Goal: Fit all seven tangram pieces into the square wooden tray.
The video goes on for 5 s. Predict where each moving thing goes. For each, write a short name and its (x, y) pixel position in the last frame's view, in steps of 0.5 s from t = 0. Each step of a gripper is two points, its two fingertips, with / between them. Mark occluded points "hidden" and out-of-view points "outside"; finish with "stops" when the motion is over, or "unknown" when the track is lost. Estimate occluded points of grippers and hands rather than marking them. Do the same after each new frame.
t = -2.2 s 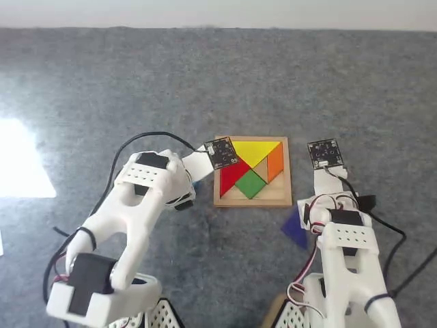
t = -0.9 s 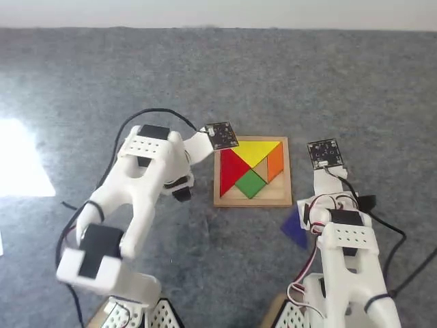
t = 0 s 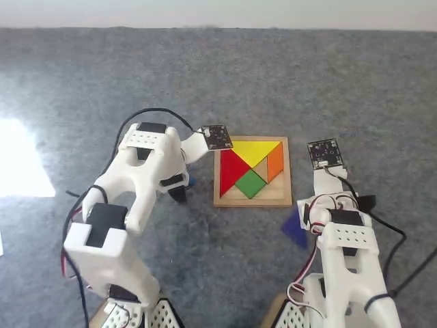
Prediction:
small blue triangle: (182, 179) (182, 163) hidden hidden hidden (230, 190) (228, 188) (227, 187) (227, 181) stops
left gripper: (183, 201)/(179, 172) (183, 175)/(179, 156) (220, 185)/(219, 171) (234, 193)/(233, 179) (233, 196)/(232, 181) (229, 196)/(227, 181) (228, 192)/(225, 177) (229, 189)/(226, 174) (230, 154)/(223, 142) (217, 135)/(208, 131) (223, 158)/(215, 154)

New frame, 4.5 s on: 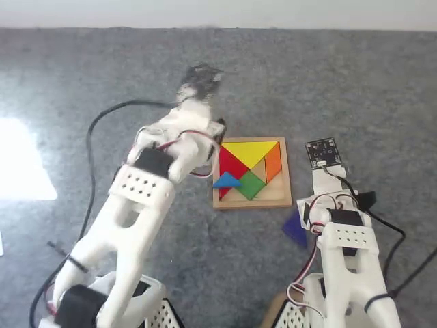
small blue triangle: (227, 181) (227, 181) (226, 181) (227, 184) (231, 190) (231, 194) (234, 195) stops
left gripper: (217, 135)/(208, 131) (223, 158)/(215, 154) (225, 174)/(218, 171) (227, 180)/(220, 177) (234, 187)/(227, 183) (215, 179)/(208, 176) (227, 191)/(220, 187) (231, 195)/(224, 191) (230, 190)/(223, 187) (211, 176)/(204, 173) (197, 166)/(191, 163)
right gripper: (320, 206)/(375, 193) (316, 207)/(370, 193) (314, 207)/(367, 193) (314, 207)/(367, 193) (314, 207)/(367, 193) (314, 207)/(367, 193) (314, 207)/(367, 193) (314, 207)/(367, 193) (314, 207)/(368, 193) (315, 208)/(369, 193) (309, 205)/(351, 193)

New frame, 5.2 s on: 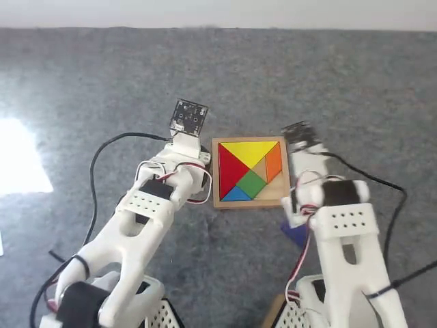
purple triangle: (296, 228) hidden hidden hidden hidden hidden hidden (335, 207) (335, 207) (335, 206) (330, 184)
left gripper: (193, 162)/(187, 160) (183, 158)/(177, 156) stops
right gripper: (305, 204)/(338, 193) (277, 228)/(297, 216) (285, 234)/(304, 225) (296, 230)/(315, 224) (328, 208)/(346, 211) (331, 204)/(348, 211) (333, 201)/(349, 210) (333, 198)/(349, 209) (330, 198)/(347, 208) (327, 198)/(345, 206) (314, 181)/(330, 178)

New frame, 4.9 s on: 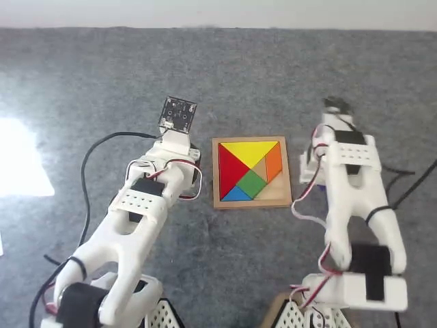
purple triangle: (330, 184) hidden (274, 194) (277, 191) (277, 189) (275, 189) (272, 189) stops
left gripper: (184, 158)/(178, 156) (184, 158)/(178, 156) (184, 158)/(178, 156) (193, 162)/(186, 160) (193, 162)/(187, 160) (193, 162)/(187, 160) (193, 162)/(187, 160) (187, 146)/(182, 144) (182, 135)/(178, 134) (180, 138)/(176, 137) (178, 140)/(175, 140)
right gripper: (321, 178)/(340, 180) (285, 189)/(290, 171) (282, 197)/(273, 181) (286, 197)/(274, 182) (287, 195)/(273, 181) (287, 194)/(261, 170) (289, 179)/(283, 153) (293, 188)/(301, 168) (295, 202)/(308, 187) (293, 210)/(304, 199) (292, 219)/(300, 211)

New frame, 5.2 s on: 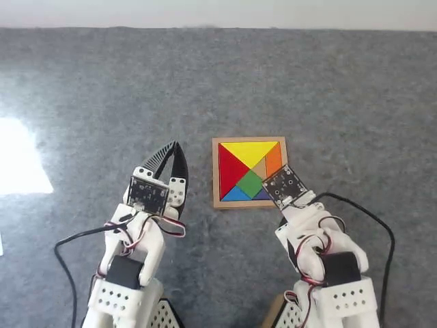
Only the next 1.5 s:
left gripper: (178, 141)/(174, 141) (176, 157)/(172, 156) (170, 209)/(166, 207) (169, 215)/(164, 214)
right gripper: (291, 222)/(298, 216) (293, 230)/(300, 225) (294, 234)/(300, 230) (294, 234)/(300, 230)

